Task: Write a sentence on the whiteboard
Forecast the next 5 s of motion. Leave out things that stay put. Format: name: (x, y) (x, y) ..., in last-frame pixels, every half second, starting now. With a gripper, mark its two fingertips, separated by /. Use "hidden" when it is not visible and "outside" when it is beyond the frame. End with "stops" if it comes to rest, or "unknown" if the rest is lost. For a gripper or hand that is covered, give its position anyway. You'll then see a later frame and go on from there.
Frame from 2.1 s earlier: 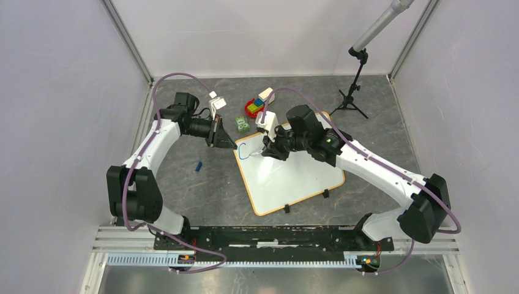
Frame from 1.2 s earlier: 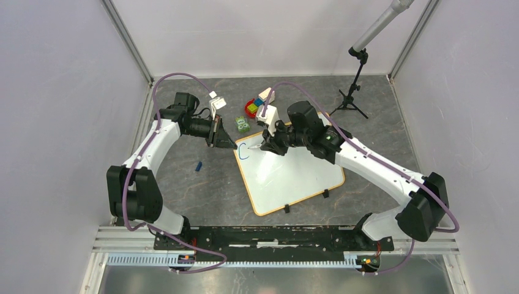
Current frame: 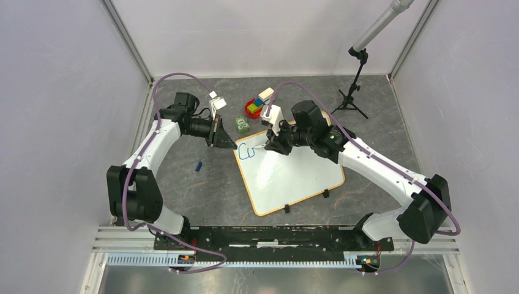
white marker pen: (266, 145) (262, 145) (265, 144) (268, 142) (268, 145) (272, 149) (275, 145) stops
robot's right gripper: (266, 145)/(266, 144) (262, 146)/(263, 144) (267, 141)/(268, 140) (267, 143)/(268, 141) (269, 145)/(269, 143) (271, 150)/(272, 149) (275, 145)/(275, 144) (274, 141)/(275, 140) (275, 147)/(276, 145) (277, 146)/(278, 145) (277, 143)/(277, 141)

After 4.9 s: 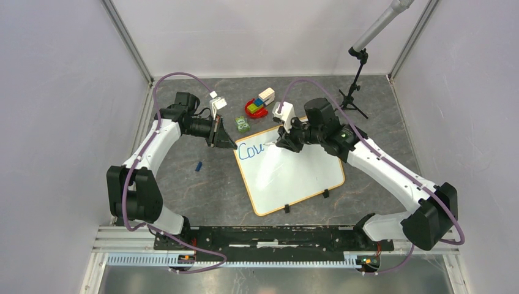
white marker pen: (277, 142) (279, 143) (281, 148) (282, 142) (285, 138) (286, 138) (284, 141) (286, 146) (286, 140) stops
robot's right gripper: (277, 143)/(277, 141) (279, 142)/(280, 141) (280, 148)/(281, 146) (283, 140)/(283, 138) (285, 139)/(285, 137) (286, 138)/(287, 137) (284, 140)/(284, 138) (285, 147)/(286, 145) (287, 139)/(287, 137) (287, 139)/(287, 137) (289, 143)/(290, 142)

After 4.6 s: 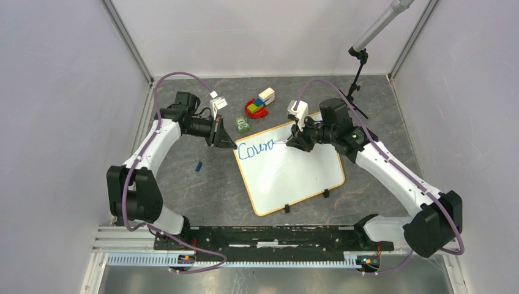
white marker pen: (288, 141) (290, 143) (291, 140) (291, 138) (289, 141) (292, 142) (292, 138) (294, 145) (291, 147) (294, 141) (298, 138)

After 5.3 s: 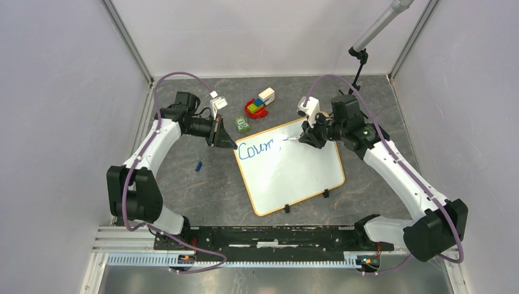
white marker pen: (300, 138) (299, 134) (297, 141) (301, 143) (304, 136) (311, 132) stops
robot's right gripper: (300, 138)/(301, 136) (299, 132)/(299, 131) (296, 141)/(296, 139) (300, 142)/(301, 141) (303, 137)/(303, 135) (310, 133)/(311, 132) (309, 132)/(310, 131) (310, 136)/(311, 135) stops

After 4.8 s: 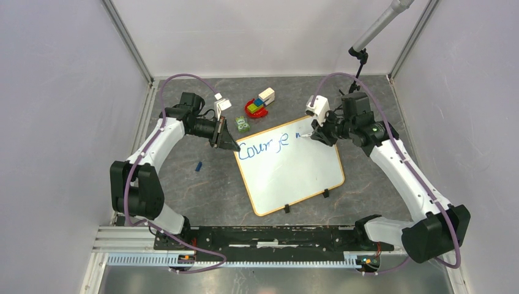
robot's right gripper: (312, 135)/(313, 133) (313, 133)/(314, 131) (316, 129)/(317, 127) (316, 129)/(317, 128) (317, 129)/(318, 127) (317, 133)/(318, 132) (319, 131)/(320, 129) stops

